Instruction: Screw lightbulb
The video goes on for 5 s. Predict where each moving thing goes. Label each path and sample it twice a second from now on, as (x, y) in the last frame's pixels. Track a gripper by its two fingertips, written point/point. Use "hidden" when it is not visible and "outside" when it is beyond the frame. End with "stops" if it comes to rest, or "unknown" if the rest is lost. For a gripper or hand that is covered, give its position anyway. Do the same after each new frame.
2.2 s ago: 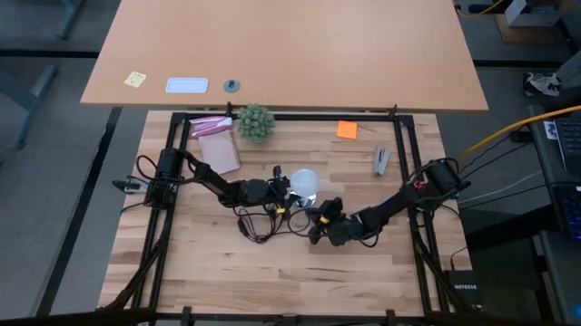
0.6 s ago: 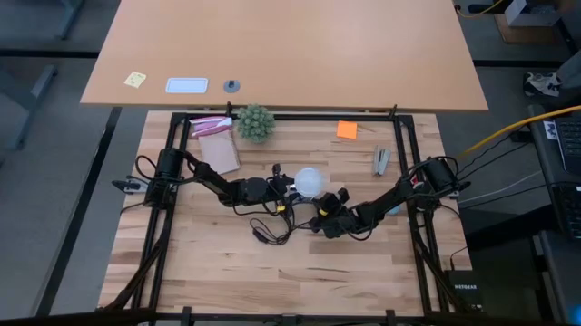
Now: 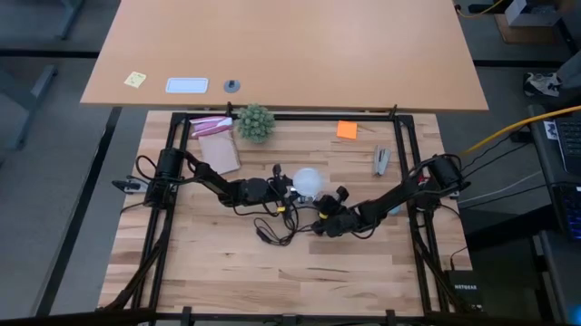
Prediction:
white light bulb: (308, 182) (307, 183) (307, 183) (308, 181) (307, 181) (308, 181) (307, 180) (307, 179) (310, 168) (312, 162) (312, 162)
round silver lamp base: (304, 195) (305, 196) (305, 196) (305, 194) (305, 194) (305, 194) (305, 193) (306, 192) (308, 183) (310, 178) (310, 178)
black power cord: (278, 228) (279, 230) (279, 230) (290, 231) (295, 232) (295, 232) (301, 229) (307, 227) (304, 214) (302, 208) (304, 208)
robot's right gripper: (313, 201)/(314, 200) (316, 193)/(317, 192) (310, 216)/(310, 215) (320, 200)/(320, 200) (324, 183)/(325, 182) (321, 188)/(322, 188) (320, 210)/(321, 209) (328, 187)/(328, 187) (327, 175)/(328, 175) (324, 180)/(324, 179) (320, 188)/(321, 187)

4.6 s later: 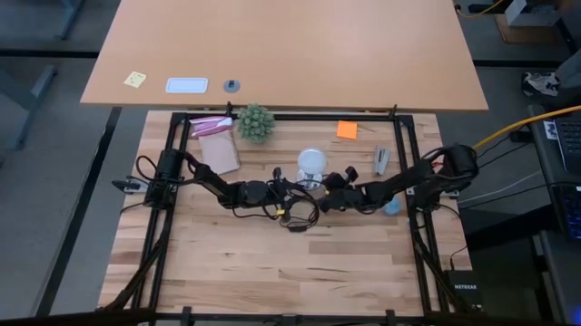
robot's left gripper: (304, 187)/(306, 195) (304, 183)/(306, 191) (271, 178)/(274, 186) (255, 176)/(259, 183) (256, 177)/(259, 185) (256, 164)/(259, 172) (213, 160)/(216, 167) (238, 166)/(240, 173) (257, 167)/(260, 174) (287, 166)/(290, 173) (305, 166)/(308, 173)
robot's right gripper: (322, 181)/(323, 181) (321, 188)/(322, 187) (323, 194)/(324, 193) (322, 193)/(323, 192) (322, 197)/(322, 195) (324, 186)/(328, 177) (347, 179)/(350, 168) (346, 188)/(348, 180) stops

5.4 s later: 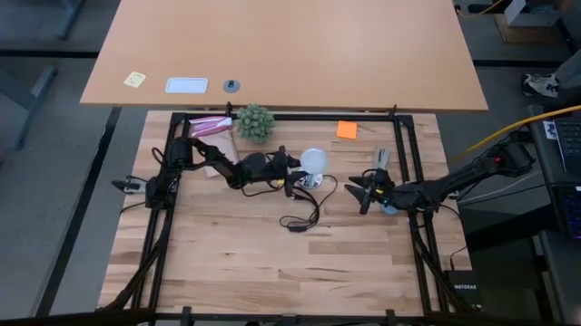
robot's left gripper: (309, 165)/(311, 172) (314, 165)/(315, 173) (314, 165)/(315, 172) (314, 166)/(315, 172) (313, 167)/(315, 173) (308, 168)/(309, 173) (303, 167)/(304, 173) (303, 165)/(305, 175) (301, 159)/(305, 170) (290, 165)/(294, 175) (289, 157)/(292, 168)
robot's right gripper: (345, 185)/(349, 178) (342, 187)/(347, 181) (337, 183)/(342, 178) (330, 189)/(336, 184) stops

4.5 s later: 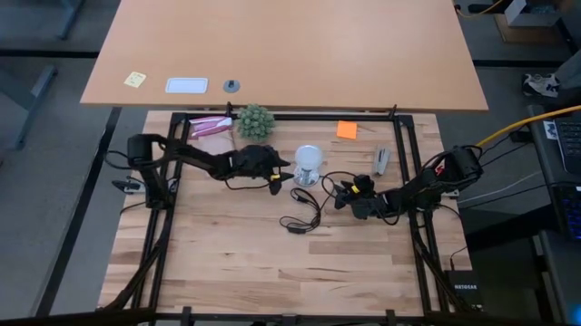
robot's left gripper: (290, 165)/(294, 175) (289, 157)/(292, 168) (302, 167)/(304, 177) (300, 162)/(304, 172) (310, 164)/(312, 175) (312, 161)/(314, 172) (313, 163)/(315, 174) (312, 162)/(315, 173) (312, 160)/(314, 171) (312, 162)/(315, 172) (317, 159)/(320, 170)
robot's right gripper: (334, 185)/(341, 182) (333, 185)/(339, 183) (332, 186)/(339, 183) (327, 188)/(333, 184) (323, 188)/(329, 183) stops

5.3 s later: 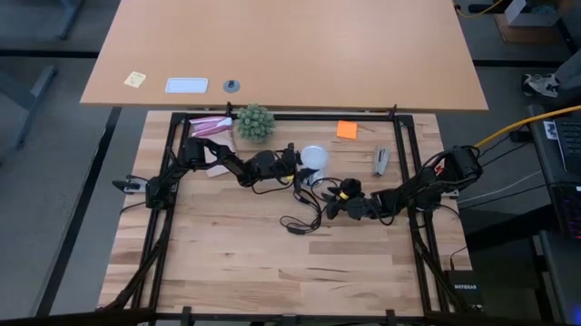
white light bulb: (314, 158) (315, 161) (315, 163) (316, 165) (316, 169) stops
black power cord: (305, 209) (319, 210) (333, 210) (348, 211) (352, 214) (354, 216) (354, 216) (354, 216) (354, 214) (354, 211) (355, 210)
robot's left gripper: (318, 160)/(320, 168) (319, 165)/(320, 173) (320, 170)/(321, 177) (319, 174)/(320, 182) (320, 178)/(320, 186) stops
robot's right gripper: (321, 193)/(327, 188) (328, 186)/(335, 183) (329, 180)/(336, 177) (331, 174)/(339, 172) (326, 164)/(334, 162) (325, 175)/(333, 172) (326, 191)/(333, 187) (328, 187)/(336, 184) (328, 182)/(336, 179) (330, 172)/(339, 169) (328, 170)/(337, 168)

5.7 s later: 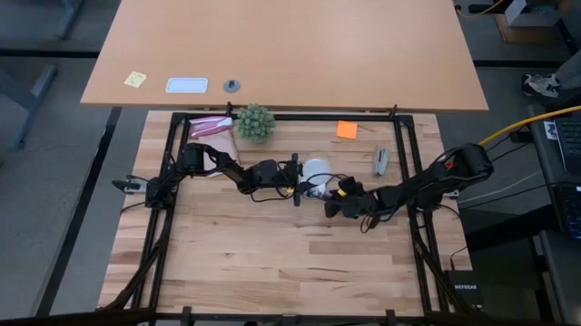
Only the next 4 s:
robot's right gripper: (323, 195)/(330, 191) (309, 201)/(316, 198) (311, 200)/(318, 196) (319, 191)/(327, 188) (325, 179)/(334, 176) (325, 179)/(333, 175) (318, 198)/(325, 193) (316, 204)/(324, 200) (322, 197)/(330, 193)

